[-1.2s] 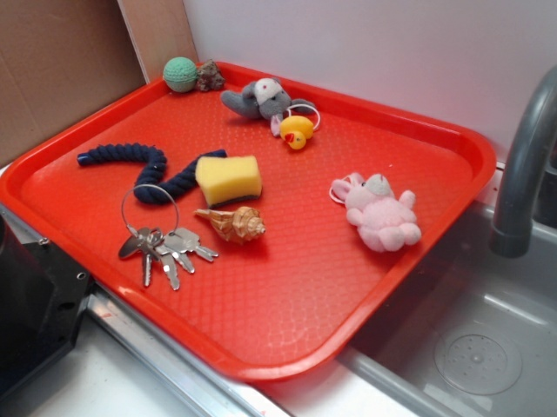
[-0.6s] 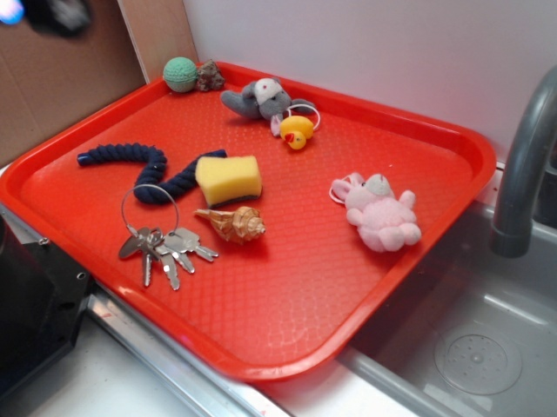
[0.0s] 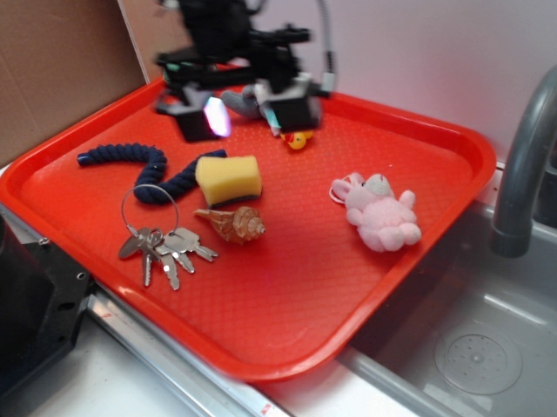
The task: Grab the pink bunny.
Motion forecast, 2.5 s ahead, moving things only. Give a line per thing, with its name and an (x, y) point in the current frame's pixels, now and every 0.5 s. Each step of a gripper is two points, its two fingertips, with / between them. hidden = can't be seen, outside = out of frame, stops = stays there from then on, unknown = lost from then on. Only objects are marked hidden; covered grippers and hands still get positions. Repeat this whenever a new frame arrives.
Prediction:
pink plush bunny: (379, 214) (379, 214) (399, 207) (379, 206) (266, 148) (164, 89)
yellow sponge: (229, 180) (229, 180) (229, 180) (229, 180) (239, 173) (249, 167)
brown seashell: (236, 224) (236, 224) (236, 224) (236, 224) (227, 223) (218, 222)
robot's right gripper: (229, 138)/(303, 129) (311, 179)/(394, 169) (369, 219)/(449, 220) (367, 219)/(418, 220) (258, 186)/(297, 195) (143, 58)/(171, 73)

